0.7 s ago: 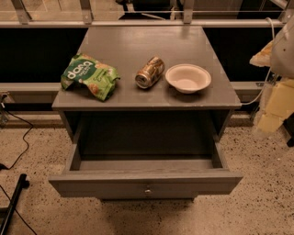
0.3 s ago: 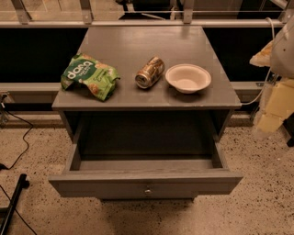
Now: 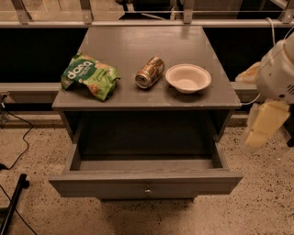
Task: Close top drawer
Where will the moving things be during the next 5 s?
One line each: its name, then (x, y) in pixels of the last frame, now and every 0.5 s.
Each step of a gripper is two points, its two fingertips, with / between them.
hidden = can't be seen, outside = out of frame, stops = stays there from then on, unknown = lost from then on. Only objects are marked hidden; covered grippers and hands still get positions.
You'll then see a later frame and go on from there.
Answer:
gray wooden drawer with knob: (147, 155) (147, 155) (147, 155) (147, 155) (147, 155) (147, 155) (147, 155) (147, 148) (147, 142) (147, 134) (147, 127)
robot gripper with yellow fingers: (236, 79)/(246, 149) (212, 136)/(217, 174) (201, 165)/(203, 187) (197, 179)/(198, 194) (192, 194)/(193, 200) (187, 193)/(188, 199) (182, 193)/(182, 197) (178, 183)/(178, 188) (173, 174)/(173, 178) (169, 163)/(169, 166) (166, 154)/(166, 158)

